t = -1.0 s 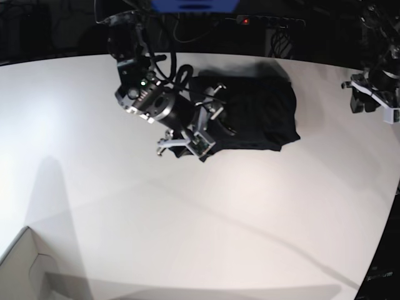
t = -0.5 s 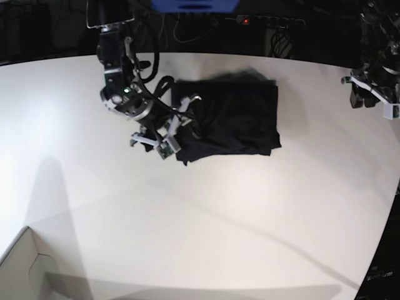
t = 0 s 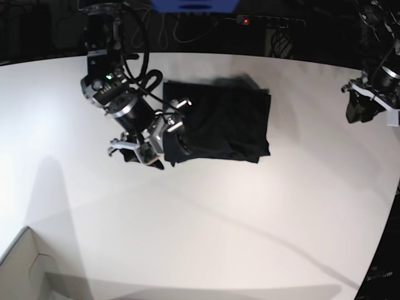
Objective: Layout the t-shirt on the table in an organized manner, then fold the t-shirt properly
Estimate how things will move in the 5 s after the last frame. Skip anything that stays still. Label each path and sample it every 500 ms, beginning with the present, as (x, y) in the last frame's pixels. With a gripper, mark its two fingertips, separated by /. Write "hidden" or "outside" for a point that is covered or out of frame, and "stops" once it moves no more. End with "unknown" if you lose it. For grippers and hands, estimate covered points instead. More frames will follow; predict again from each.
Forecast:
black t-shirt: (216, 122) (216, 122) (216, 122) (208, 119) (189, 138) (160, 129) (152, 128) (152, 139) stops
robot's left gripper: (361, 119)/(349, 119) (295, 143)/(270, 137) (267, 139)/(240, 134) (239, 137)/(234, 134) (212, 166)/(208, 162) (154, 160)/(155, 154) (145, 161)/(147, 154) (142, 205)/(144, 178) (187, 225)/(177, 199) (343, 174)/(319, 162) (386, 130)/(363, 125)
robot's right gripper: (184, 152)/(161, 165) (134, 135)/(110, 144) (104, 126)/(81, 133) (97, 127)/(74, 134) (60, 111)/(38, 114) (37, 93)/(15, 93) (35, 86)/(14, 84) (36, 88)/(15, 86) (49, 109)/(27, 109) (70, 126)/(62, 126) (105, 117)/(97, 117)

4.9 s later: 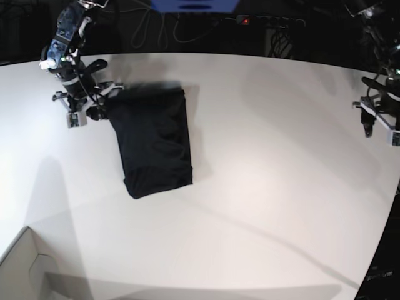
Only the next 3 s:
black t-shirt: (152, 141) (155, 142) (157, 142) (160, 141) stops
robot's left gripper: (389, 136)/(366, 133) (386, 121)/(362, 116) outside/(381, 104) (389, 79)/(376, 78) (313, 30)/(313, 30) (268, 31)/(268, 31) (276, 33)/(276, 33)
robot's right gripper: (104, 117)/(96, 117) (104, 109)/(96, 110) (123, 102)/(115, 104) (78, 94)/(70, 94) (45, 36)/(44, 36) (109, 18)/(109, 18) outside

